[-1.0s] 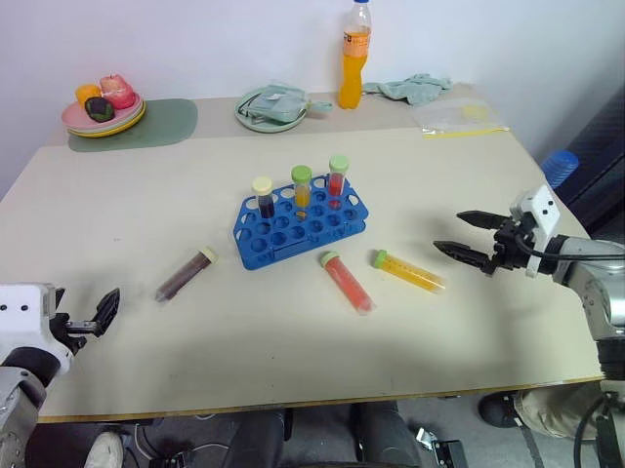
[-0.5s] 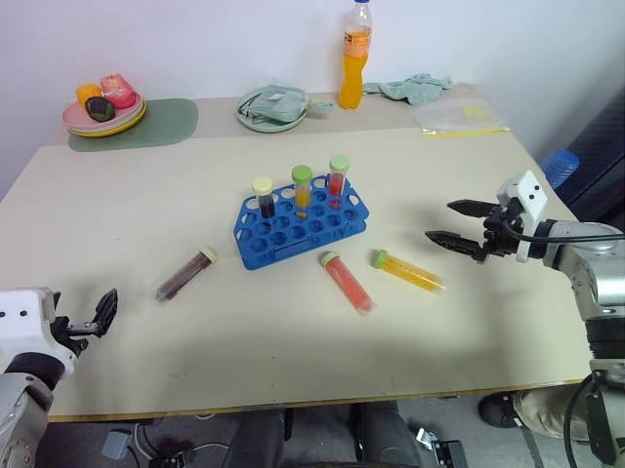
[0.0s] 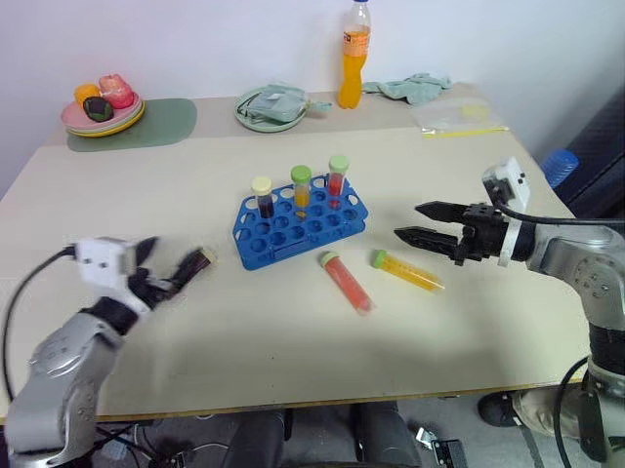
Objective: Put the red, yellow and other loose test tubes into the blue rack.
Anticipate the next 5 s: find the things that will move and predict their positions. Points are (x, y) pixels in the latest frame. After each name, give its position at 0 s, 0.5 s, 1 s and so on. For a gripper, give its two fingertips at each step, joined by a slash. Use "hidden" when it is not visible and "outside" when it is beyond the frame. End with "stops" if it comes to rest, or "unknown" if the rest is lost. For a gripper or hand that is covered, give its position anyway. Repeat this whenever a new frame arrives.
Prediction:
red test tube with pale green cap: (347, 282) (347, 282) (346, 282) (341, 284) (347, 189) (350, 176) (348, 182) (350, 198) stops
yellow test tube with green cap: (408, 271) (408, 271) (408, 271) (408, 271) (408, 271) (408, 271) (408, 271) (408, 271) (408, 271) (408, 271) (389, 254)
left gripper: (158, 237)/(202, 251) (245, 272)/(271, 304) (259, 305)/(281, 347) (258, 306)/(281, 350) (246, 252)/(279, 283) (255, 241)/(290, 270) (260, 239)/(294, 269) (263, 238)/(296, 269) (272, 253)/(301, 289) (293, 285)/(315, 329) (283, 284)/(309, 325)
right gripper: (394, 230)/(414, 208) (339, 288)/(364, 267) (325, 286)/(355, 271) (329, 285)/(346, 274) (337, 187)/(356, 181) (341, 173)/(359, 168) (339, 179)/(357, 175) (329, 186)/(367, 175) (370, 239)/(399, 209) (387, 279)/(403, 249) (376, 258)/(390, 244)

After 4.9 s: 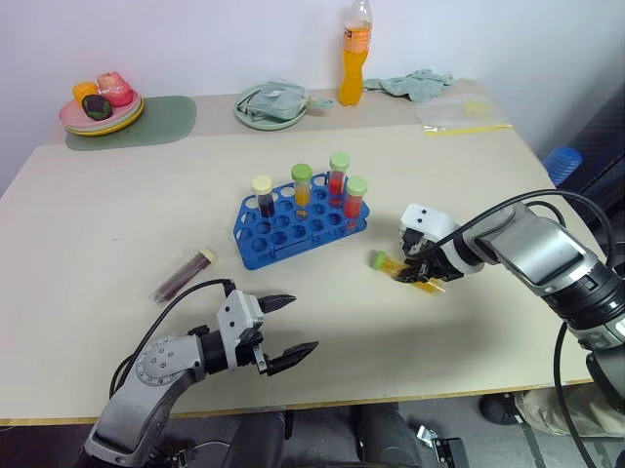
yellow test tube with green cap: (407, 273) (316, 178) (310, 196) (306, 197) (309, 208) (307, 214) (307, 214) (318, 214) stops
dark purple test tube with cream cap: (186, 275) (186, 275) hidden hidden (182, 277) (177, 279) (171, 260) (183, 184) (282, 195) (288, 206) (285, 217)
left gripper: (297, 297)/(319, 342) (228, 228)/(266, 255) (236, 224)/(273, 252) (238, 227)/(274, 256) (197, 216)/(236, 240) (172, 240)/(205, 260) (174, 241)/(191, 252) (174, 164)/(199, 170) (272, 175)/(296, 183) (277, 187)/(301, 194) (276, 191)/(307, 204)
right gripper: (394, 278)/(405, 263) (303, 179)/(327, 167) (297, 192)/(318, 185) (293, 194)/(316, 187) (284, 191)/(316, 166) (297, 257)/(316, 211) (306, 303)/(314, 250) (308, 301)/(319, 253) (312, 302)/(325, 257) stops

